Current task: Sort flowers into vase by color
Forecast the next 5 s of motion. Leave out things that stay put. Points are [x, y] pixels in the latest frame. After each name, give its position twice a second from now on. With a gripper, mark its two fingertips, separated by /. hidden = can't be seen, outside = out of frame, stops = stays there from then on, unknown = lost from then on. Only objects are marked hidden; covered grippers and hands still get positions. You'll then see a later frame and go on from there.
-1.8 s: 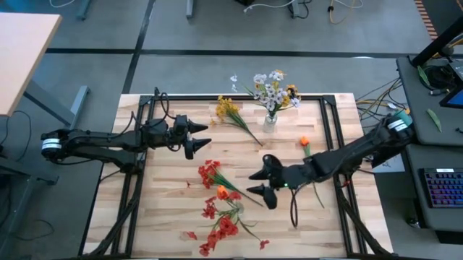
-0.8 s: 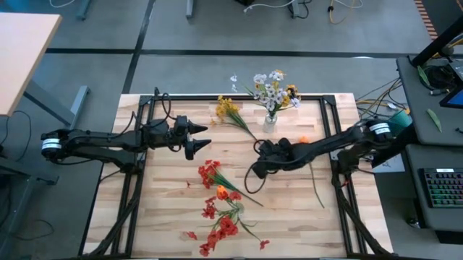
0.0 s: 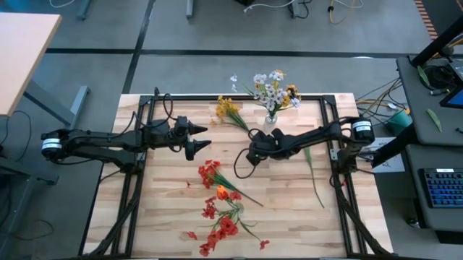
yellow flower bunch: [234, 118] [234, 118] [234, 119] [242, 137] [251, 155] [255, 163] [255, 163] [254, 164] [252, 160] [254, 143] [271, 122]
robot's left gripper: [208, 130]/[211, 141] [208, 130]/[211, 141] [208, 130]/[211, 141] [208, 130]/[211, 141] [208, 129]/[212, 141] [208, 129]/[212, 140] [208, 128]/[212, 139] [208, 128]/[212, 139] [208, 128]/[212, 139] [213, 129]/[214, 143] [231, 117]/[234, 132]
robot's right gripper: [256, 145]/[261, 141] [256, 145]/[260, 141] [259, 151]/[259, 151] [281, 181]/[281, 180] [284, 192]/[288, 188] [263, 179]/[271, 170] [260, 177]/[267, 168] [258, 173]/[260, 169] [258, 165]/[259, 165] [256, 151]/[256, 151] [267, 129]/[267, 129]

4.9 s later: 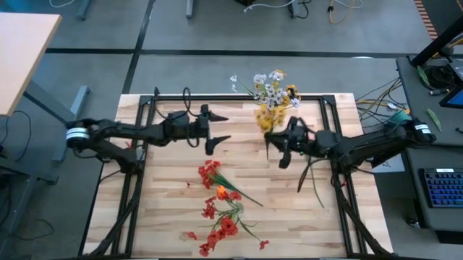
yellow flower bunch: [269, 125] [280, 108] [286, 97] [284, 97] [282, 99] [282, 99] [281, 100] [287, 95] stops
robot's left gripper: [228, 120]/[231, 135] [249, 118]/[252, 132] [258, 114]/[262, 128] [262, 115]/[268, 129] [267, 114]/[273, 129] stops
robot's right gripper: [264, 135]/[264, 135] [272, 120]/[272, 120] [278, 106]/[278, 106] [276, 109]/[276, 108] [275, 111]/[275, 110] [275, 111]/[275, 110] [275, 111]/[275, 111] [281, 106]/[281, 106] stops

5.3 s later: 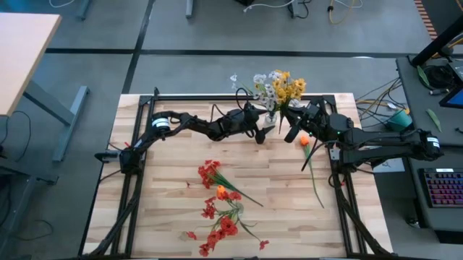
yellow flower bunch: [287, 95] [287, 95] [288, 92] [291, 88] [295, 89] [296, 89] [296, 89] [292, 91] [281, 96] [282, 100] [284, 104]
robot's right gripper: [281, 106]/[281, 106] [281, 107]/[281, 106] [282, 104]/[283, 104] [284, 99]/[284, 98] [285, 96]/[285, 95] [288, 97]/[289, 97] [286, 95]/[286, 95] [282, 98]/[282, 98] [276, 104]/[276, 104] [274, 109]/[274, 109] [273, 110]/[277, 107]

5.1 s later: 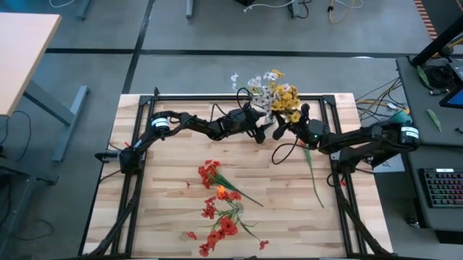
robot's left gripper: [268, 115]/[273, 124] [268, 115]/[272, 124] [268, 115]/[272, 123] [268, 115]/[273, 124] [267, 114]/[273, 125] [265, 117]/[270, 129] [255, 123]/[260, 135] [247, 123]/[252, 136] [246, 118]/[251, 131] [243, 112]/[247, 125] [226, 117]/[229, 130]
robot's right gripper: [273, 110]/[277, 106] [277, 109]/[279, 108] [276, 111]/[277, 110] [279, 112]/[282, 108] [281, 118]/[286, 112] [282, 132]/[288, 127] [287, 148]/[292, 144] [296, 157]/[302, 153] [300, 159]/[306, 156] [305, 162]/[312, 159] [306, 163]/[312, 160]

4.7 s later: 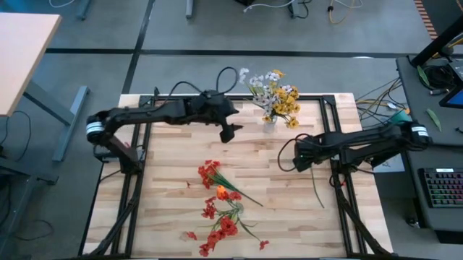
orange tulip: [310, 163] [308, 165] [283, 166] [261, 168] [254, 174] [247, 181] [237, 187] [230, 190] stops
robot's left gripper: [239, 113]/[242, 126] [216, 121]/[219, 135] [206, 141]/[206, 155] [206, 144]/[205, 158] [206, 145]/[205, 158] [206, 144]/[205, 158] [206, 145]/[205, 158] [206, 145]/[205, 158] [206, 145]/[206, 158] [207, 146]/[207, 159] [209, 147]/[209, 160]
robot's right gripper: [306, 163]/[313, 160] [306, 163]/[308, 162] [296, 169]/[296, 169] [261, 171]/[261, 171] [258, 174]/[258, 174] [247, 184]/[247, 184] [243, 188]/[243, 182] [251, 189]/[251, 178] [252, 184]/[255, 175] [248, 199]/[248, 191] [258, 191]/[258, 190]

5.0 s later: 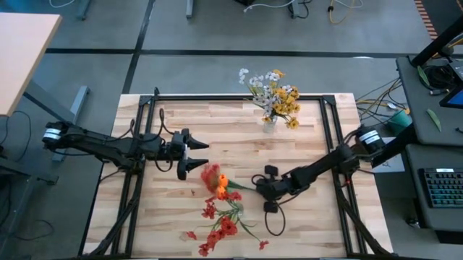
red flower bunch: [225, 182] [246, 183] [254, 183] [253, 182] [250, 171] [249, 161] [258, 169] [257, 184] [247, 197] [239, 198] [237, 199]
robot's right gripper: [258, 191]/[258, 190] [289, 193]/[289, 193] [270, 192]/[272, 183] [264, 189]/[266, 184] [262, 178]/[263, 178] [258, 170]/[258, 170] [261, 173]/[261, 172] [244, 192]/[244, 191] [240, 201]/[239, 201] [236, 203]/[235, 195] [239, 207]/[237, 193]

